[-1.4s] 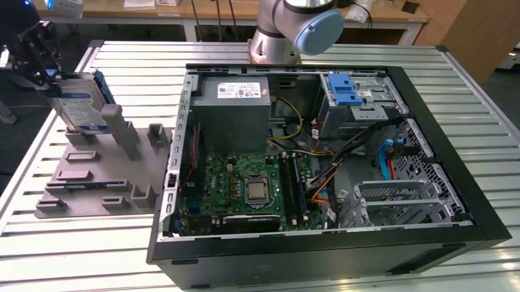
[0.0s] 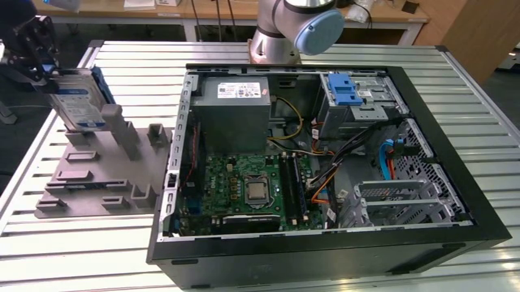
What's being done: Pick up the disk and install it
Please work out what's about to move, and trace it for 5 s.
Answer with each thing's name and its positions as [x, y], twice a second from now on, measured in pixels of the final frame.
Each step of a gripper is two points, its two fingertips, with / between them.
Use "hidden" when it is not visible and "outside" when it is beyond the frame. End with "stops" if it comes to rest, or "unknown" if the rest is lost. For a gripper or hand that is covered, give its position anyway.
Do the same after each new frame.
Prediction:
hard disk in blue caddy: [80, 100] [79, 98] [78, 96] [76, 94] [75, 92] [74, 91] [73, 89] [72, 87] [71, 86] stops
gripper: [58, 83]/[51, 93] [57, 81]/[50, 91] [55, 79]/[49, 89] [54, 77]/[47, 87] [53, 75]/[46, 85] [51, 73]/[44, 83] [50, 71]/[43, 81] [49, 69]/[42, 79] [47, 67]/[40, 77] [46, 66]/[39, 75] [45, 64]/[38, 74]

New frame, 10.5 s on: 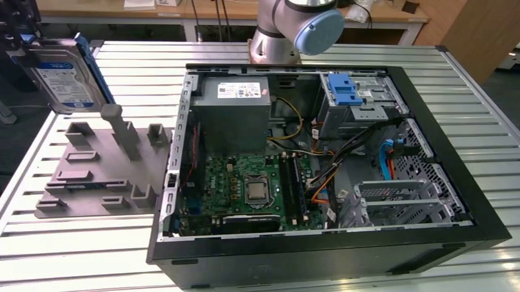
hard disk in blue caddy: [65, 75] [64, 74] [64, 73] [63, 72] [63, 71] [62, 70] [62, 70] [61, 69] stops
gripper: [40, 56]/[32, 66] [39, 55]/[31, 65] [38, 54]/[30, 64] [38, 53]/[30, 63] [37, 52]/[29, 62] [36, 51]/[28, 61] [36, 50]/[28, 60] [35, 49]/[27, 59] [34, 48]/[26, 58] stops

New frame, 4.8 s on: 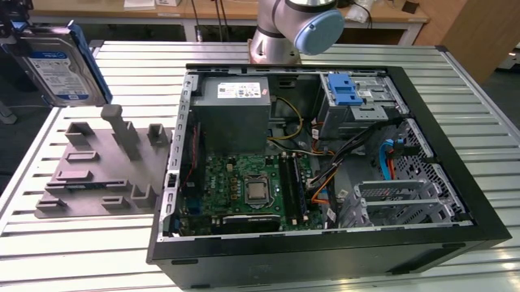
hard disk in blue caddy: [59, 67] [59, 65] [58, 64] [57, 63] [56, 62] [55, 60] [54, 58] [53, 56] [52, 54] [51, 52] [50, 51]
gripper: [33, 46]/[24, 56] [32, 44]/[23, 54] [31, 43]/[22, 52] [30, 41]/[21, 51] [29, 40]/[20, 50] [28, 39]/[19, 48] [27, 37]/[18, 47] [25, 35]/[16, 44] [23, 32]/[14, 42] [22, 30]/[13, 39] [20, 28]/[11, 37]

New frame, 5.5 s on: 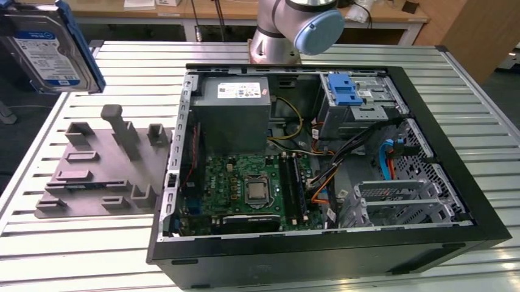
hard disk in blue caddy: [49, 49] [47, 47] [46, 45] [45, 43] [44, 41] [44, 39] [43, 38] [42, 36] [40, 34] [39, 32] [37, 29]
gripper: [19, 26]/[10, 35] [18, 24]/[8, 34] [16, 21]/[6, 30] [15, 19]/[5, 29] [13, 17]/[3, 27] [12, 16]/[2, 25] [11, 14]/[1, 24] [10, 12]/outside [9, 11]/outside [7, 8]/outside [5, 5]/outside

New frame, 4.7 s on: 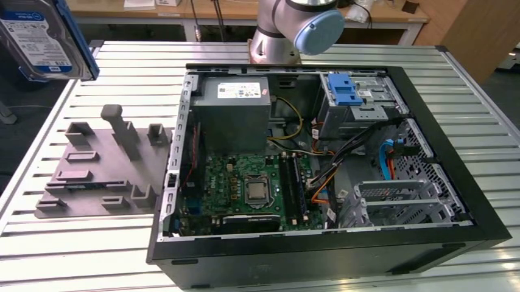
hard disk in blue caddy: [38, 31] [36, 28] [34, 24] [33, 20] [30, 16] [28, 12] [26, 9] [24, 5] stops
gripper: [6, 7]/outside [4, 3]/outside outside outside outside outside outside outside outside outside outside

